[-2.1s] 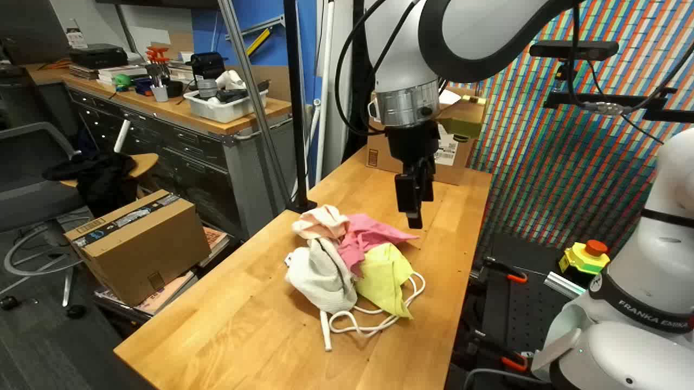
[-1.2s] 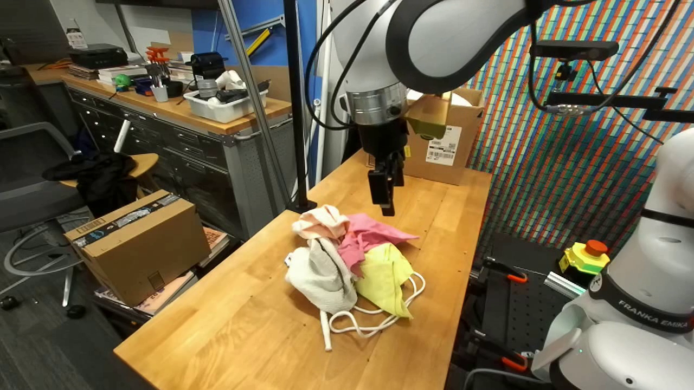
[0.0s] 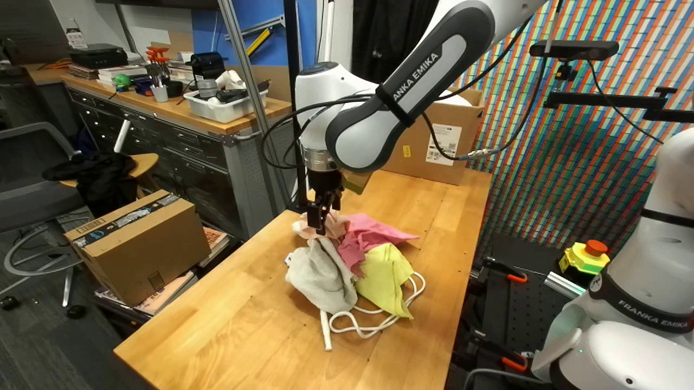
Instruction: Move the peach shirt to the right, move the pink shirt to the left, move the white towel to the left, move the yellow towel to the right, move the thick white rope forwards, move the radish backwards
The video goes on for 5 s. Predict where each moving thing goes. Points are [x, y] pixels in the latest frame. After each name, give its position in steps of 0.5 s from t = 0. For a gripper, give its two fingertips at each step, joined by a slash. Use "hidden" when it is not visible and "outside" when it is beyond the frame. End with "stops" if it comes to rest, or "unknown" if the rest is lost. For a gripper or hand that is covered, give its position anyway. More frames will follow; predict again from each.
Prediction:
peach shirt: [322, 225] [322, 226] [323, 227] [326, 223] [331, 207] [331, 183] [337, 157] [348, 144] [360, 138] [374, 134] [389, 129]
pink shirt: [369, 238] [369, 238] [369, 238] [369, 237] [368, 231] [365, 222] stops
gripper: [336, 209]/[322, 232] [332, 205]/[317, 229] [331, 213]/[323, 225] [334, 214]/[332, 216] [328, 174]/[326, 176] [337, 131]/[335, 133] [346, 97]/[342, 98] [356, 82]/[353, 83] [378, 73]/[375, 73] [393, 66]/[390, 65] [404, 70]/[402, 69]

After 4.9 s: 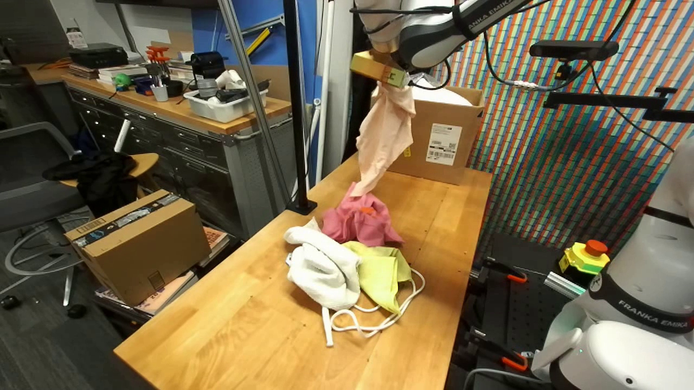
peach shirt: [385, 130] [412, 125] [439, 126] [433, 174] [432, 184] stops
gripper: [402, 70]/[399, 69] [426, 65]/[424, 64] [446, 68]/[443, 67] [450, 82]/[437, 76] [423, 105]/[397, 100] [380, 143]/[350, 141] [359, 181]/[329, 182] [364, 213]/[336, 218] [379, 223]/[354, 234] [388, 217]/[366, 232] [390, 220]/[370, 236]

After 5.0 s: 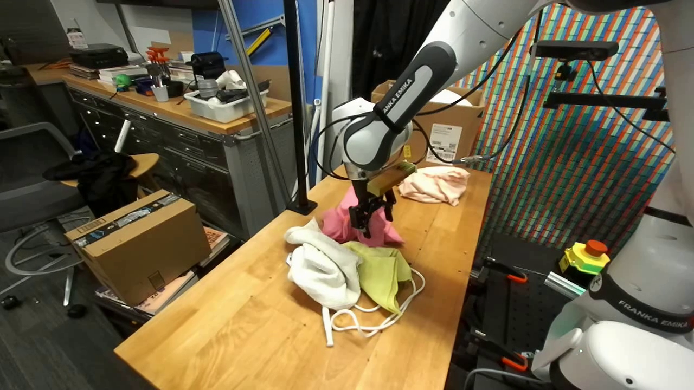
pink shirt: [361, 219] [361, 220] [361, 221] [356, 219] [341, 208] [319, 191] [281, 212] [231, 260] [183, 317] [173, 330] [190, 341]
gripper: [390, 220]/[370, 236] [389, 227]/[370, 242] [384, 234]/[372, 243] [377, 237]/[375, 238] [361, 209]/[359, 210] [336, 179]/[335, 181] [311, 195]/[309, 198] [256, 244]/[255, 247] [218, 289]/[216, 293] [198, 289]/[194, 298] [220, 271]/[204, 309]

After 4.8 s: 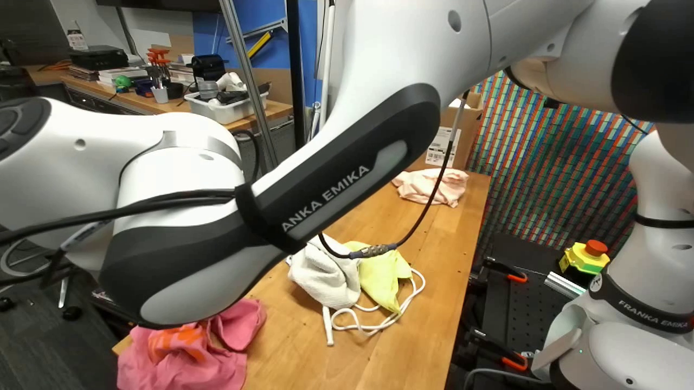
white towel: [323, 268] [323, 268] [323, 268] [323, 268] [326, 269] [329, 270] [329, 255] [327, 215] [338, 194] [348, 173] [347, 172]
thick white rope: [325, 311] [325, 311] [325, 311] [325, 311] [328, 310] [331, 308] [332, 297] [334, 267] [342, 246] [350, 226] [352, 217]
red plush radish: hidden hidden hidden hidden hidden hidden [310, 263] [308, 222] [319, 198] [331, 174] hidden
gripper: [209, 280]/[196, 307] [240, 252]/[220, 297] [290, 229]/[271, 262] [318, 233]/[299, 259] [333, 242]/[315, 267] [332, 253]/[324, 266] [328, 241]/[325, 245] [329, 191]/[326, 194] [340, 158]/[336, 161] [353, 149]/[349, 151] [352, 151]/[348, 153]

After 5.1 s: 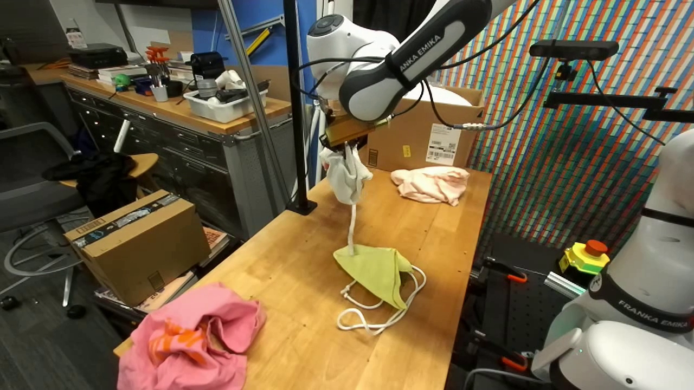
white towel: [346, 172] [314, 196] [303, 226] [332, 284] [374, 342] [366, 357] [344, 359] stops
thick white rope: [352, 217] [344, 217] [338, 233] [305, 250] [294, 274] [291, 279] stops
red plush radish: hidden [297, 194] [284, 226] [308, 295] [355, 362] [348, 383] [323, 388] hidden hidden hidden hidden
gripper: [350, 154]/[346, 155] [323, 176]/[318, 177] [310, 201]/[305, 201] [332, 257]/[328, 258] [391, 331]/[390, 335] [384, 372]/[384, 378] [357, 366]/[353, 377] [353, 344]/[342, 374] [350, 322]/[346, 366] [340, 299]/[343, 343] [338, 262]/[334, 298]

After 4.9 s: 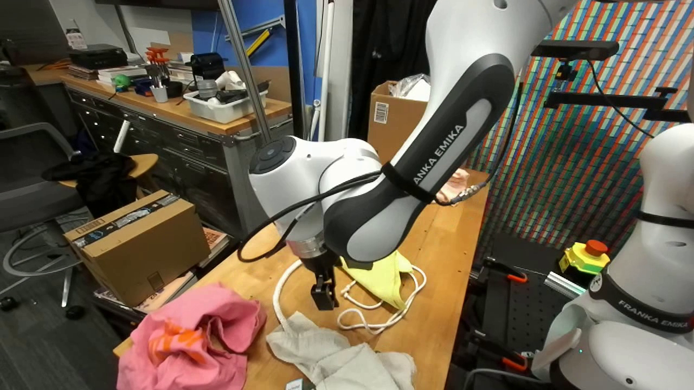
yellow towel: [376, 271] [376, 271] [376, 271] [377, 271] [377, 268] [376, 258] [376, 245] [374, 230] [366, 218] [361, 208] [358, 200]
thin white cord: [381, 303] [381, 303] [381, 303] [381, 303] [380, 301] [378, 295] [377, 284] [373, 270] [366, 260] stops
gripper: [337, 265]/[334, 303] [352, 248]/[344, 280] [364, 251]/[355, 281] [369, 251]/[359, 280] [370, 259]/[363, 277] [367, 259]/[364, 264] [370, 236]/[367, 240] [368, 219]/[364, 223] [360, 203]/[356, 206] [358, 190]/[354, 192] [358, 186]/[354, 189]

